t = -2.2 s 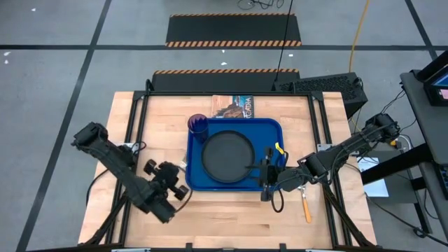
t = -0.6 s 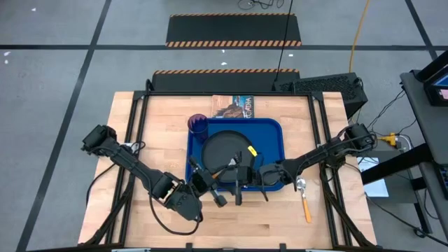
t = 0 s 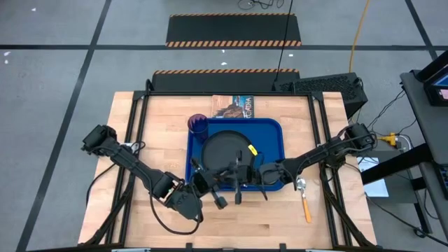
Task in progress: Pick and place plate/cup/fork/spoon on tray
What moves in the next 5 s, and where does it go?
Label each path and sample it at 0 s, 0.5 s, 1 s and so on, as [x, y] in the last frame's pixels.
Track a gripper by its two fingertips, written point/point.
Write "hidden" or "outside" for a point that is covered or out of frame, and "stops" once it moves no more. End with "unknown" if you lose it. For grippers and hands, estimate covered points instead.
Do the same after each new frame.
fork with orange handle: [227, 170] [237, 172] [246, 176] [243, 176] [238, 176] [234, 173] [232, 168] [231, 161] [230, 155] stops
robot's left gripper: [230, 167]/[231, 169] [226, 177]/[227, 180] [225, 182]/[227, 186] [229, 174]/[233, 187] [233, 179]/[234, 187] [233, 178]/[233, 179] [226, 159]/[226, 159] [232, 158]/[232, 158] [232, 156]/[232, 156] [232, 156]/[232, 156] [229, 153]/[229, 153]
robot's right gripper: [213, 174]/[214, 173] [224, 170]/[224, 170] [235, 176]/[235, 176] [233, 179]/[233, 179] [225, 179]/[225, 179] [225, 178]/[225, 178] [228, 164]/[232, 155] [234, 154]/[240, 146] [232, 148]/[236, 143] [230, 145]/[232, 142] [231, 144]/[232, 142]

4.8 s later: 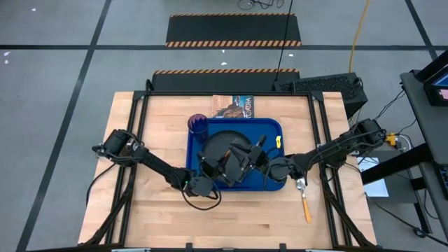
fork with orange handle: [230, 155] [230, 155] [236, 154] [244, 155] [254, 158] [260, 160] [260, 160] [260, 157] [261, 156] stops
robot's left gripper: [230, 154]/[230, 154] [230, 154]/[230, 155] [224, 159]/[230, 166] [212, 164]/[217, 173] [214, 163]/[219, 171] [214, 165]/[219, 174] stops
robot's right gripper: [230, 145]/[232, 142] [231, 143]/[232, 143] [234, 145]/[234, 145] [246, 152]/[246, 152] [255, 155]/[255, 155] [258, 154]/[258, 154] stops

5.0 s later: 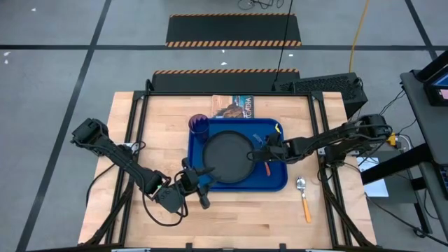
robot's right gripper: [259, 153]/[259, 153] [257, 149]/[257, 149] [258, 149]/[258, 149] [257, 149]/[260, 149] [256, 158]/[258, 157] [263, 166]/[265, 165] [258, 167]/[258, 167] [258, 167]/[258, 166] [259, 163]/[259, 163] [263, 168]/[263, 168] [264, 168]/[264, 168]

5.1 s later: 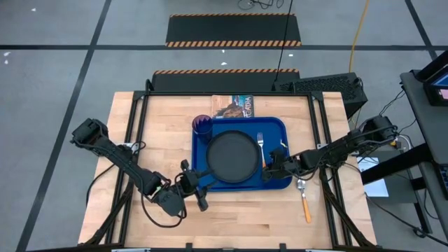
robot's left gripper: [214, 171]/[219, 180] [214, 171]/[219, 180] [214, 171]/[219, 180] [214, 174]/[218, 183] [212, 183]/[215, 193] [212, 183]/[215, 193] [212, 184]/[215, 194] stops
robot's right gripper: [264, 168]/[264, 168] [264, 168]/[264, 168] [261, 167]/[261, 167] [270, 179]/[270, 179] [298, 198]/[299, 198] [300, 196]/[303, 195] [298, 198]/[305, 196] [301, 197]/[303, 196] [301, 200]/[302, 199] [296, 205]/[297, 204] [283, 190]/[285, 190]

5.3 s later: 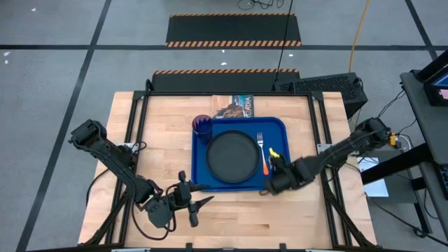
spoon with light orange handle: [277, 173] [276, 153] [273, 152] [274, 153] [274, 152] [273, 151] stops
robot's left gripper: [211, 187]/[214, 197] [212, 185]/[215, 195] [212, 185]/[215, 195] [212, 184]/[215, 194] [212, 184]/[215, 194] [212, 184]/[215, 194] [211, 182]/[214, 192] [211, 179]/[214, 189] stops
robot's right gripper: [276, 173]/[277, 173] [274, 149]/[275, 149] [270, 149]/[271, 148] [272, 150]/[274, 150] [272, 150]/[274, 150] [270, 149]/[271, 149] [265, 151]/[268, 150] [268, 148]/[272, 146] [264, 151]/[268, 149] [266, 151]/[270, 149] [264, 147]/[267, 145]

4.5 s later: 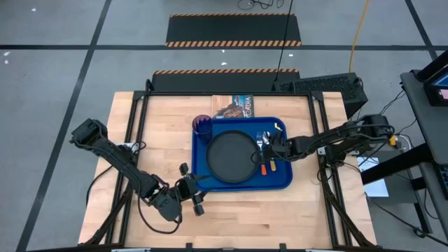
robot's left gripper: [212, 176]/[216, 186] [212, 177]/[215, 187] [195, 157]/[199, 167] [190, 157]/[192, 162] [186, 160]/[186, 160] [183, 162]/[183, 162] [177, 162]/[177, 163] [175, 157]/[175, 157] [173, 152]/[173, 152] stops
robot's right gripper: [266, 151]/[270, 149] [264, 147]/[267, 145] [262, 152]/[263, 148] [264, 149]/[264, 149] [267, 156]/[267, 156] [271, 159]/[271, 159] [275, 158]/[275, 158] [277, 157]/[277, 157] [279, 155]/[279, 155] [279, 153]/[279, 153] [279, 150]/[279, 150]

